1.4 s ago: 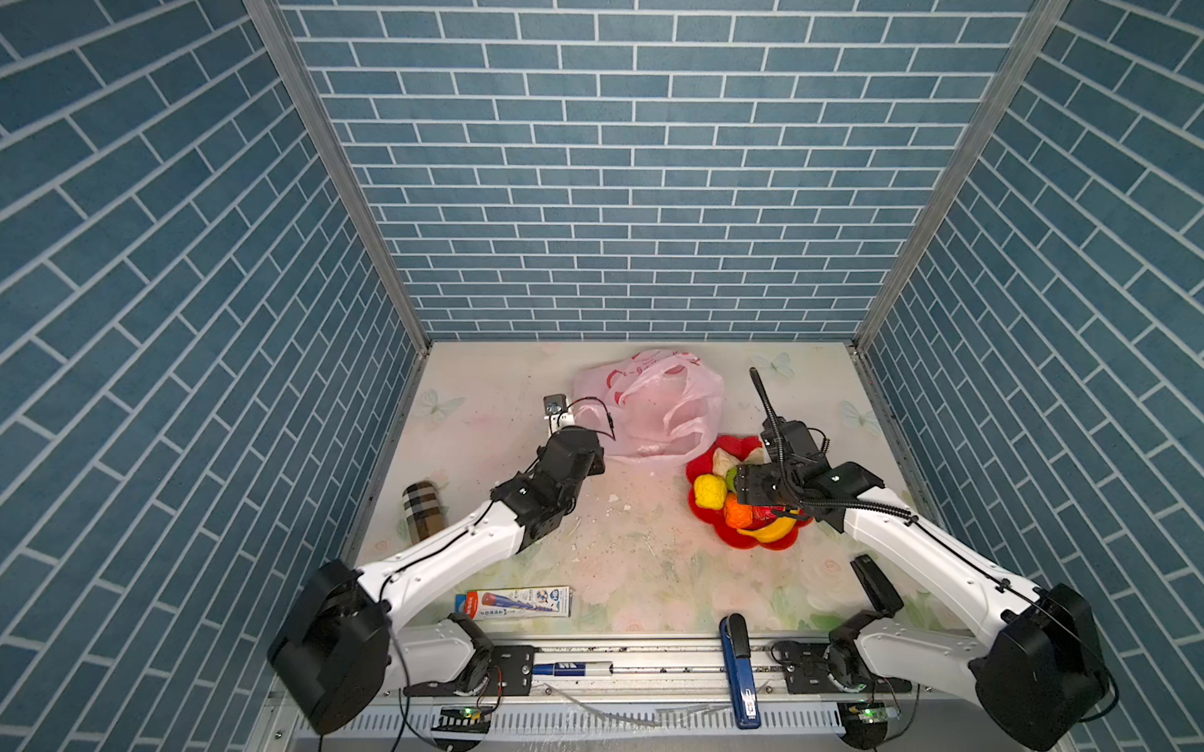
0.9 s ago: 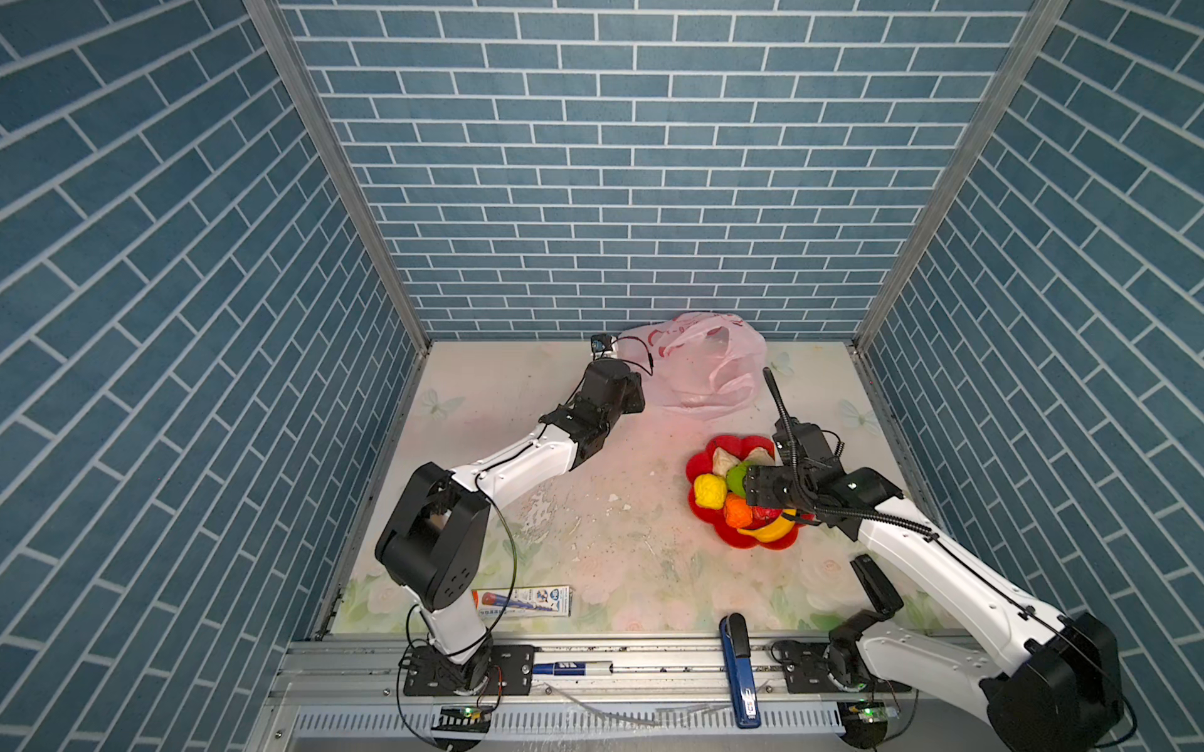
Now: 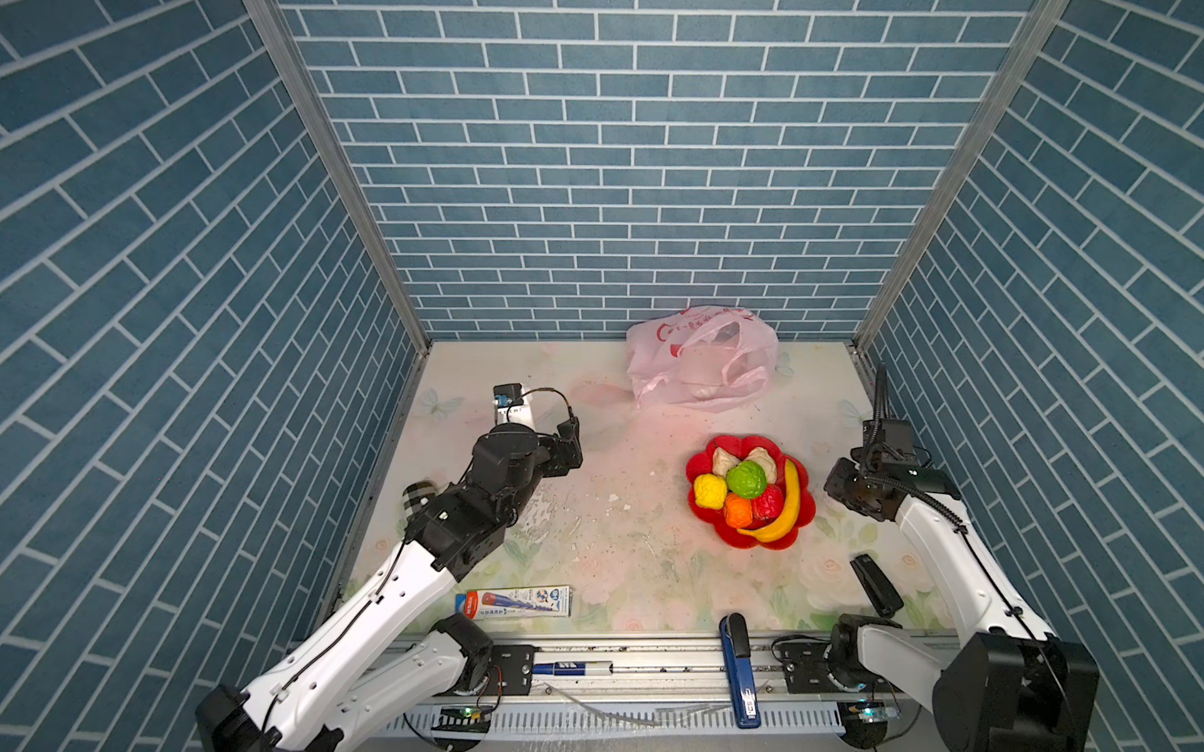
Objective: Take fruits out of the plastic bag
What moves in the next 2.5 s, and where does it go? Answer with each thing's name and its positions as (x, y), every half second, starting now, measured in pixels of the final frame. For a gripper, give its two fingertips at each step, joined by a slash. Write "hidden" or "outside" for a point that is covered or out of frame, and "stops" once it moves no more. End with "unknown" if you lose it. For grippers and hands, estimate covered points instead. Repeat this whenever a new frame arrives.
robot's left gripper: (532, 426)/(576, 420) (468, 450)/(524, 440) (420, 462)/(472, 446) (443, 451)/(491, 443) (456, 442)/(504, 437) (458, 441)/(506, 437)
robot's right gripper: (834, 486)/(844, 492) (817, 470)/(863, 492) (832, 454)/(878, 475) (832, 442)/(877, 460) (816, 442)/(861, 455) (805, 444)/(850, 452)

